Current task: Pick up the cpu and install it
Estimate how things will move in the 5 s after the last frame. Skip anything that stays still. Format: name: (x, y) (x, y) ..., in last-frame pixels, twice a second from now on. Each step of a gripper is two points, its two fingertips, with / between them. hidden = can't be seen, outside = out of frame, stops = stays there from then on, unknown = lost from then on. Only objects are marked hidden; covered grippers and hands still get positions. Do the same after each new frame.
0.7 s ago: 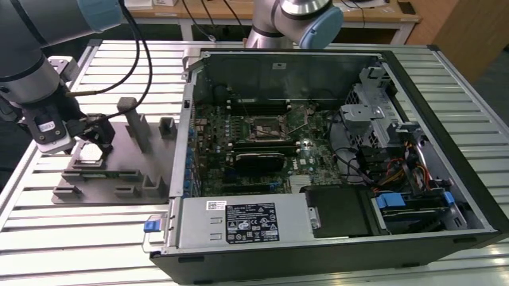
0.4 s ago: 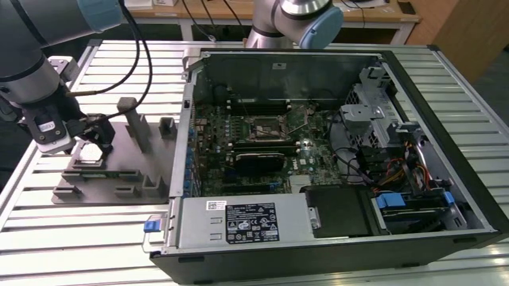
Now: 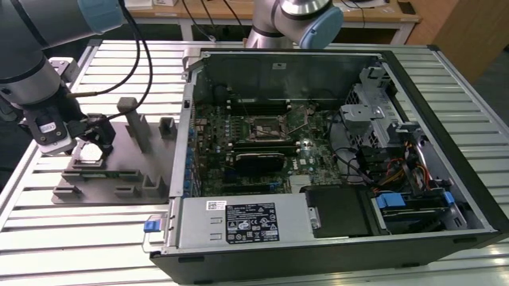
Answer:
gripper: (111, 155)/(77, 154) (112, 156)/(78, 155) (112, 156)/(79, 156) (113, 156)/(80, 156) (113, 157)/(80, 156) (113, 157)/(82, 156) (109, 158)/(88, 158) stops

